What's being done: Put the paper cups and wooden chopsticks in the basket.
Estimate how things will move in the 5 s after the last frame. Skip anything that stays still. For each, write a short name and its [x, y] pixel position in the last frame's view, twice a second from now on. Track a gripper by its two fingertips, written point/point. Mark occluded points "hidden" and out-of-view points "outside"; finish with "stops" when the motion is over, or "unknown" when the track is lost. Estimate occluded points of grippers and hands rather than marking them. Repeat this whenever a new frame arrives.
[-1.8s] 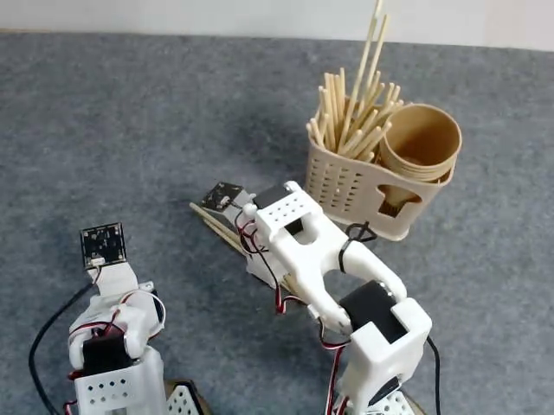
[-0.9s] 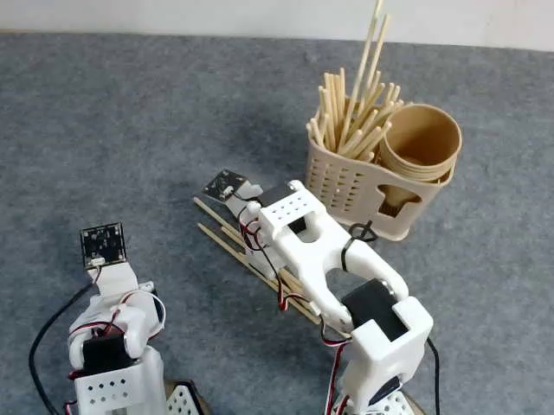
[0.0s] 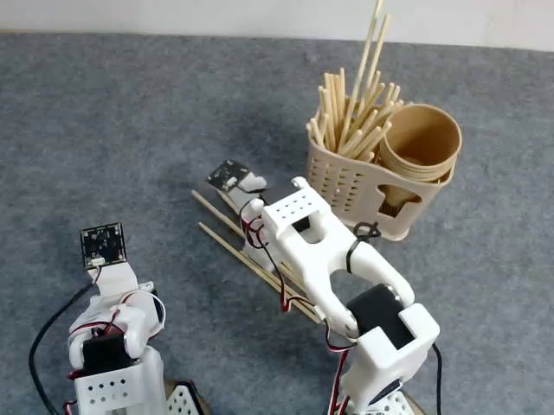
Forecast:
wooden chopstick: [265, 237] [264, 237] [265, 237] [264, 233] [279, 204] [279, 182] [312, 131] [367, 91] [406, 75] [380, 86] [371, 117]
right gripper: [267, 256]/[278, 246] [267, 247]/[279, 238] [268, 246]/[275, 240] [267, 244]/[274, 239] [278, 210]/[284, 207] [275, 188]/[284, 186] [301, 141]/[313, 143] [349, 101]/[361, 105] [388, 78]/[400, 81] [371, 77]/[385, 78] [361, 92]/[380, 90]

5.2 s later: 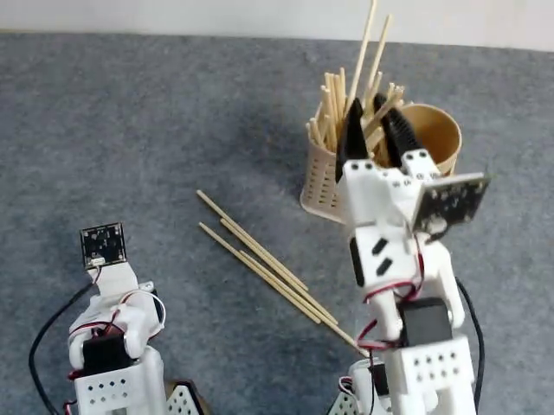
wooden chopstick: [367, 130] [359, 139] stops
right gripper: [357, 99]/[378, 95] [354, 104]/[360, 104] [349, 104]/[357, 104] [321, 133]/[334, 130] [293, 162]/[312, 156] [267, 191]/[290, 182] [249, 224]/[270, 212] [247, 245]/[266, 232] [255, 258]/[272, 244] [260, 259]/[268, 252] [263, 258]/[271, 252]

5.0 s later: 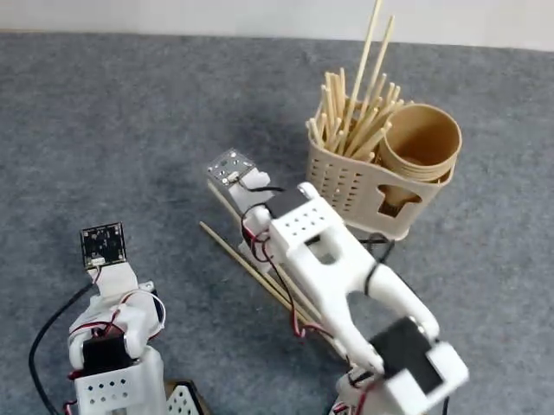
wooden chopstick: [257, 240] [277, 192] [302, 130] [344, 44] [361, 55] [349, 64] [329, 73] stops
wooden chopstick: [281, 273] [292, 231] [307, 172] [343, 78] [358, 89] [356, 118] [351, 151] stops
right gripper: [263, 258]/[271, 252] [275, 211]/[286, 207] [296, 148]/[311, 148] [331, 50]/[351, 55] [350, 60]/[366, 63] [354, 73]/[377, 71] [354, 86]/[387, 80] [302, 166]/[331, 157] [249, 246]/[274, 235] [262, 281]/[284, 265] [265, 292]/[284, 276]

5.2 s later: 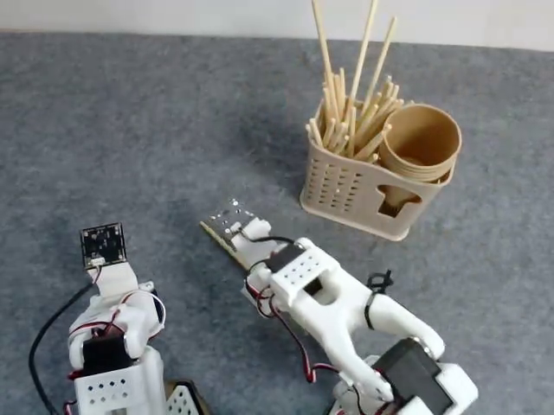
wooden chopstick: [329, 73] [329, 73] [329, 73] [329, 73] [329, 73] [329, 73] [329, 73] [330, 73] [332, 85] stops
wooden chopstick: [255, 277] [258, 266] [255, 237] [268, 184] [347, 70] [401, 42] [385, 69] [369, 97] [361, 140] [357, 147] [356, 148]
wooden chopstick: [299, 309] [293, 308] [286, 281] [291, 229] [350, 110] [389, 73] [375, 103] [362, 132] [353, 163] stops
right gripper: [264, 290]/[281, 276] [267, 286]/[276, 279] [263, 259]/[274, 252] [271, 209]/[286, 202] [339, 96]/[361, 94] [390, 37]/[411, 38] [367, 68]/[394, 66] [345, 99]/[377, 93] [350, 113]/[379, 108] [351, 133]/[365, 131] [348, 166]/[354, 165]

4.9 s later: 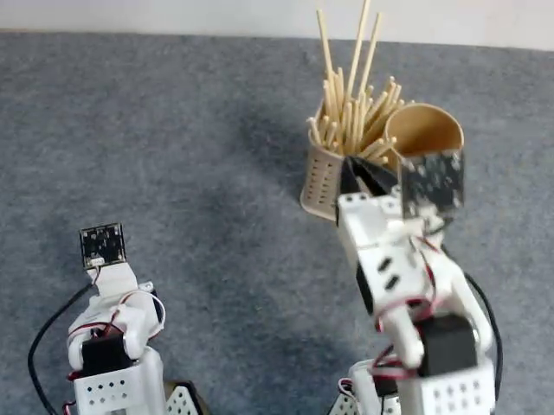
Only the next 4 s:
right gripper: [347, 157]/[353, 156] [351, 201]/[357, 201] [345, 229]/[351, 229] [356, 269]/[362, 268] [362, 290]/[368, 290] [368, 291]/[374, 291] stops

